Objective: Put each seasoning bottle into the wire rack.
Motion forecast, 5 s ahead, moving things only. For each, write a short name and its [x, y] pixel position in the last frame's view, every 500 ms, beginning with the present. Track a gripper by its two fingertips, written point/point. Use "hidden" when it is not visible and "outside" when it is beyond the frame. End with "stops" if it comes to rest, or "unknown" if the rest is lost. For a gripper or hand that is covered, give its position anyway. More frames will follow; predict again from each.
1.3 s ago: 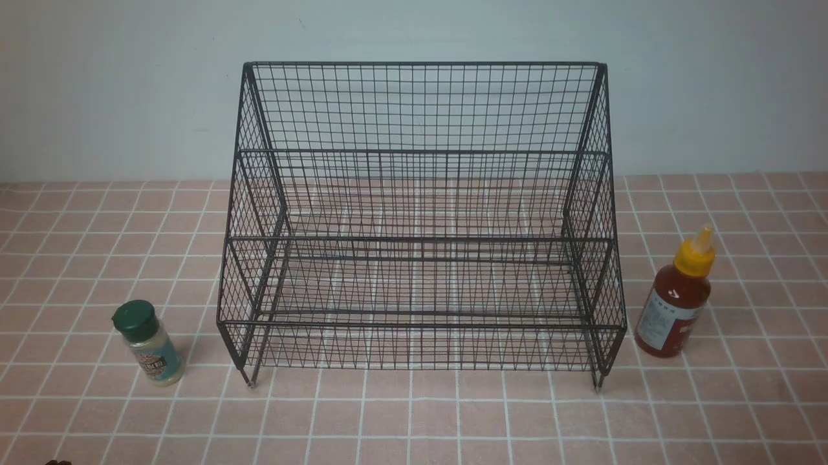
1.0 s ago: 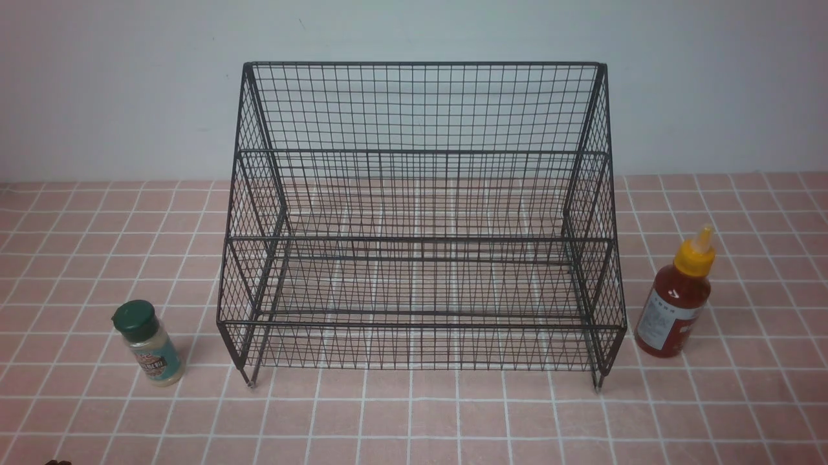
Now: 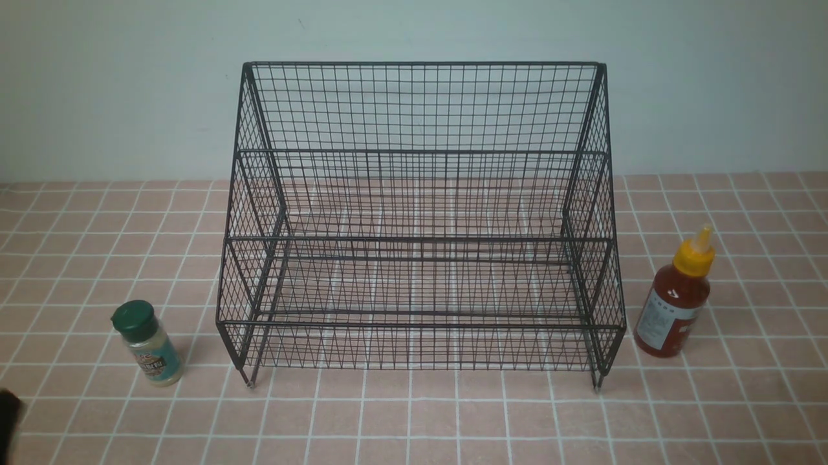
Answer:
green-capped spice jar: [149, 342] [149, 342] [149, 342] [149, 342] [149, 342] [149, 342] hidden [98, 279] [61, 256] [123, 232] [267, 218]
left gripper: [0, 394]/[6, 391] [21, 370]/[51, 367] [41, 347]/[95, 343] [62, 323]/[140, 319] [83, 310]/[158, 305] [88, 294]/[159, 287] [103, 308]/[164, 302] [82, 282]/[143, 276] [26, 231]/[88, 223] [91, 202]/[153, 200] [244, 187]/[305, 198]

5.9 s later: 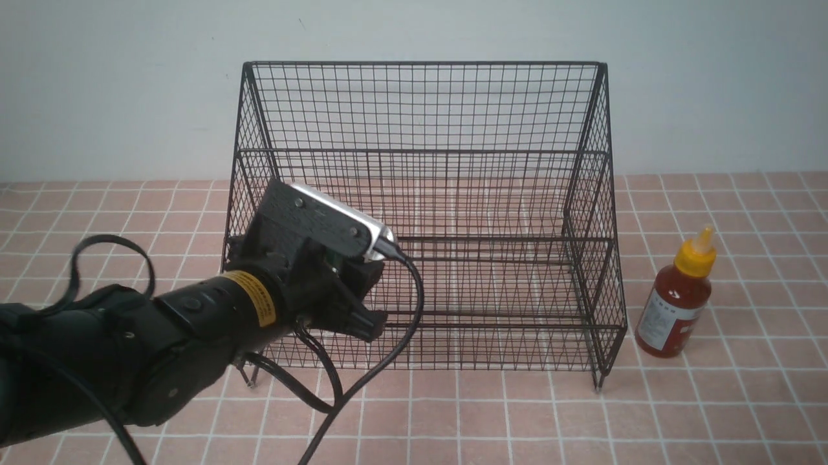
left gripper: [330, 248]/[380, 266] [331, 251]/[386, 270] [329, 253]/[395, 273] [301, 237]/[375, 256] [100, 181]/[216, 174] [29, 158]/[105, 148] [0, 145]/[15, 139] [0, 305]/[18, 304] [40, 460]/[57, 460] stops

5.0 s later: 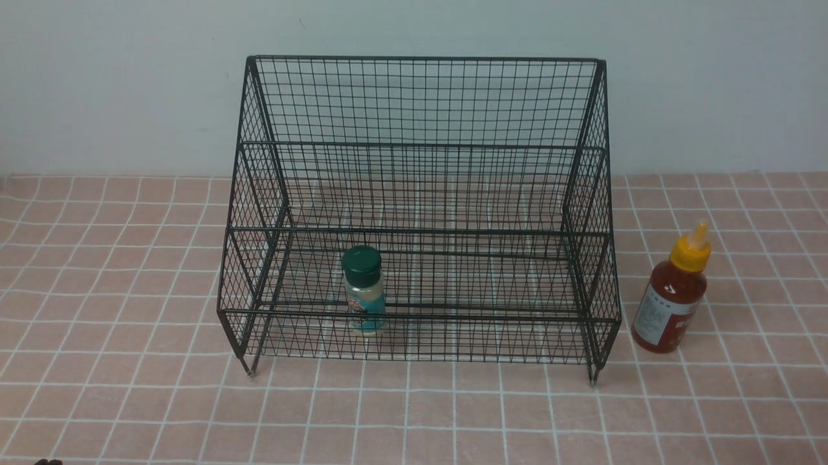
red sauce bottle with yellow cap: [673, 293] [673, 293] [673, 293] [673, 293] [673, 293] [673, 293] [673, 293] [674, 292] [703, 253] [704, 154] [579, 146]
right gripper: outside outside outside outside outside [767, 174]/[820, 169] [722, 187]/[779, 181] [678, 205]/[724, 199] [721, 167]/[749, 162] [736, 42]/[768, 33] [582, 25]/[610, 17]

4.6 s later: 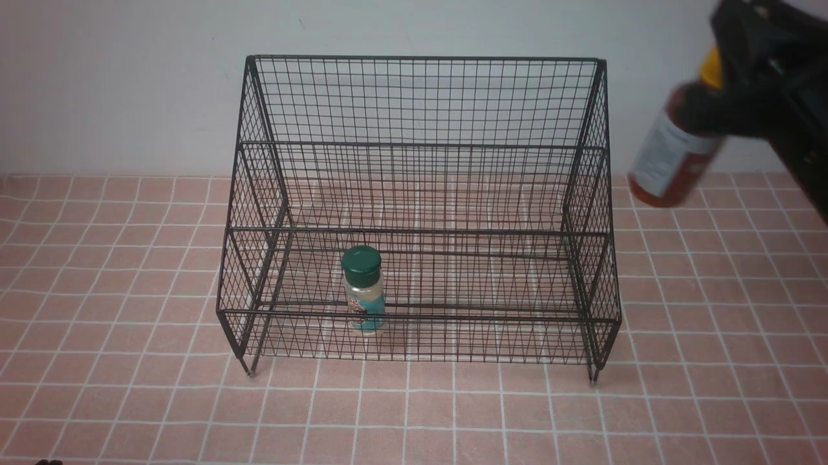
red sauce bottle with yellow cap: [684, 132] [552, 150] [531, 192] [516, 226] [515, 242] stops
right gripper: [719, 13]/[752, 3] [547, 28]/[574, 21] [535, 94]/[562, 88] [527, 146]/[552, 142] [516, 141]/[556, 136] [519, 101]/[581, 96] [626, 58]/[693, 46] [735, 41]/[809, 36] outside outside outside

